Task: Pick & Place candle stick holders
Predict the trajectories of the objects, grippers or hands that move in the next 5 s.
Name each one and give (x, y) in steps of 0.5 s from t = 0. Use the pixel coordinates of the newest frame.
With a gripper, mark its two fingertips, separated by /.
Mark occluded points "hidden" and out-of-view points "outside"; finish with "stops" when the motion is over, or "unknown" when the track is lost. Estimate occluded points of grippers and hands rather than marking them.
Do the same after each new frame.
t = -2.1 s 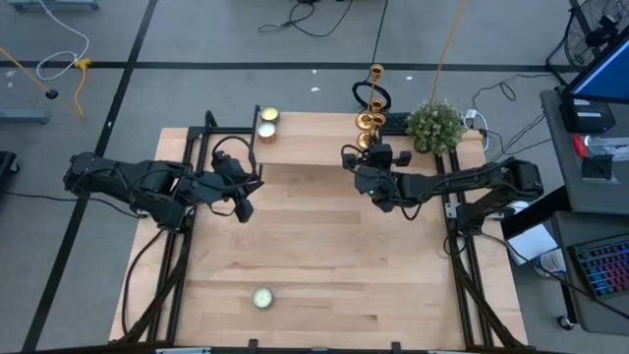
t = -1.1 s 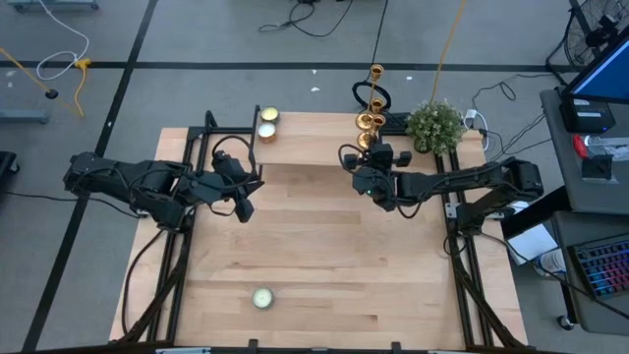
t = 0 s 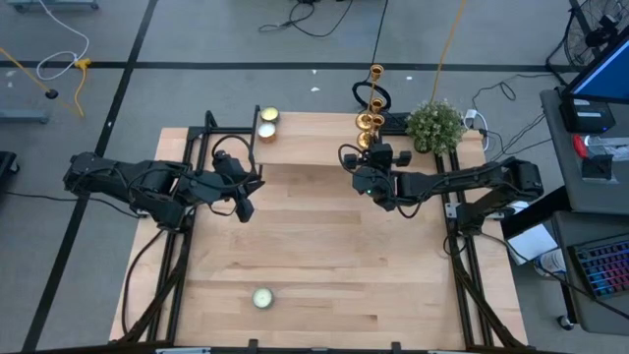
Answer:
robot's left gripper: (264, 177)/(267, 182) (264, 177)/(267, 182) (264, 177)/(267, 182) (264, 177)/(267, 182) (265, 179)/(268, 184) (266, 180)/(268, 186) (267, 185)/(269, 190) (268, 189)/(270, 195) (269, 209)/(270, 214) (268, 219)/(268, 224) (277, 209)/(279, 213)
robot's right gripper: (371, 135)/(373, 135) (370, 135)/(373, 135) (370, 135)/(374, 135) (369, 135)/(375, 135) (365, 138)/(378, 137) (364, 142)/(377, 142) (365, 146)/(378, 146) (358, 167)/(370, 164) (361, 203)/(366, 201) (365, 218)/(365, 218) (354, 242)/(354, 242)

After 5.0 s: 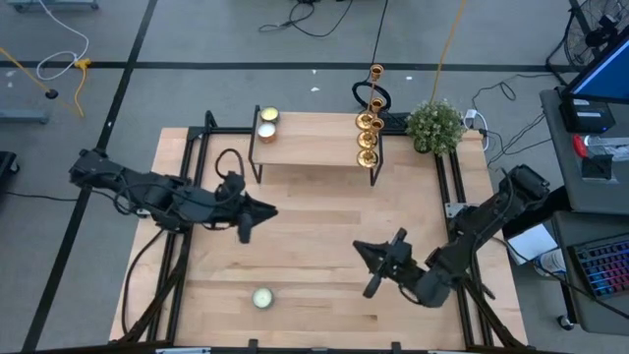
robot's left gripper: (277, 209)/(279, 213) (303, 226)/(304, 230) (277, 181)/(279, 185) (276, 184)/(277, 188) (275, 175)/(277, 178) (264, 229)/(264, 232) (255, 309)/(256, 314) (212, 311)/(215, 316) (222, 306)/(223, 312) (226, 299)/(229, 303) (229, 296)/(233, 300)
robot's right gripper: (354, 242)/(354, 242) (361, 225)/(361, 225) (400, 176)/(400, 176) (397, 165)/(397, 165) (395, 167)/(395, 167) (394, 178)/(394, 178) (391, 191)/(391, 191) (379, 197)/(379, 197) (364, 227)/(364, 227) (332, 273)/(331, 263) (301, 294)/(300, 274)

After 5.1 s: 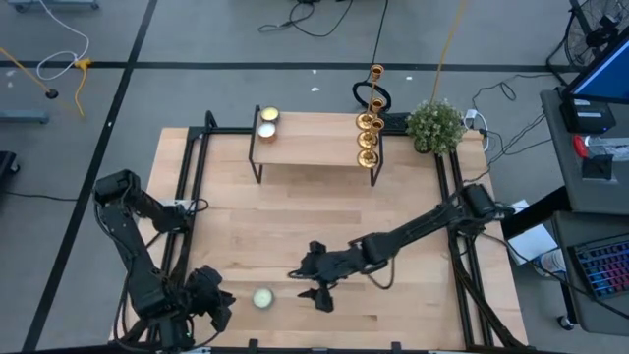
robot's left gripper: (232, 295)/(235, 299) (232, 299)/(235, 302) (233, 299)/(236, 303) (233, 299)/(236, 303) (238, 299)/(241, 304) (252, 308)/(253, 314) (254, 308)/(253, 318) (266, 282)/(258, 309) (263, 283)/(256, 306) (259, 281)/(268, 299) (264, 288)/(281, 290)
robot's right gripper: (298, 296)/(297, 275) (279, 305)/(278, 284) (272, 303)/(270, 283) (270, 300)/(269, 280) (283, 300)/(281, 278) (316, 269)/(316, 267) (345, 258)/(345, 258) (372, 239)/(372, 239) (371, 243)/(371, 243) (361, 247)/(361, 247) (364, 253)/(364, 253)

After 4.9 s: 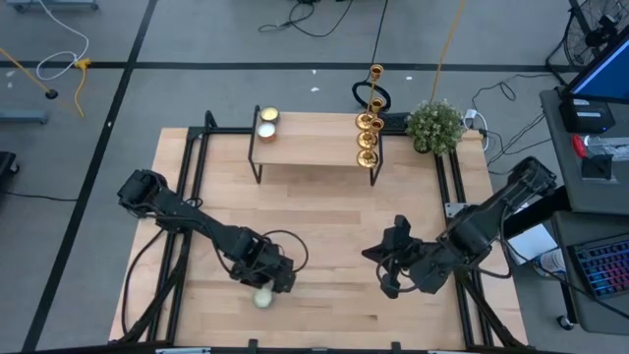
robot's left gripper: (262, 288)/(279, 293) (266, 292)/(282, 292) (246, 311)/(265, 310) (256, 305)/(273, 306) (248, 297)/(266, 297) (255, 294)/(274, 295) (248, 299)/(273, 301) (250, 298)/(276, 299) (249, 302)/(274, 303) (250, 296)/(275, 298) (253, 293)/(278, 296)
robot's right gripper: (362, 253)/(362, 253) (368, 255)/(368, 255) (369, 259)/(369, 259) (370, 262)/(370, 262) (368, 272)/(368, 272) stops

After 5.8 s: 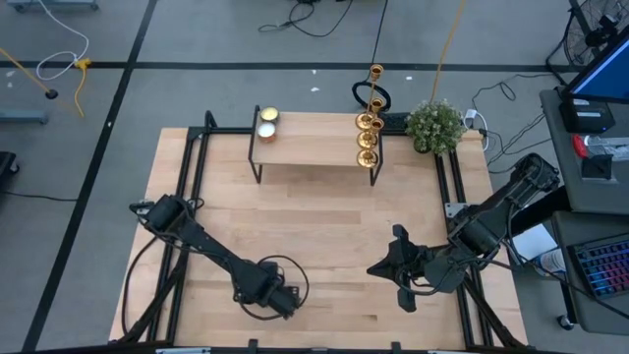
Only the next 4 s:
robot's left gripper: (257, 298)/(281, 301) (258, 300)/(282, 302) (261, 298)/(280, 300) (261, 293)/(277, 295) (266, 295)/(283, 298) (259, 283)/(284, 289) (266, 278)/(288, 284) stops

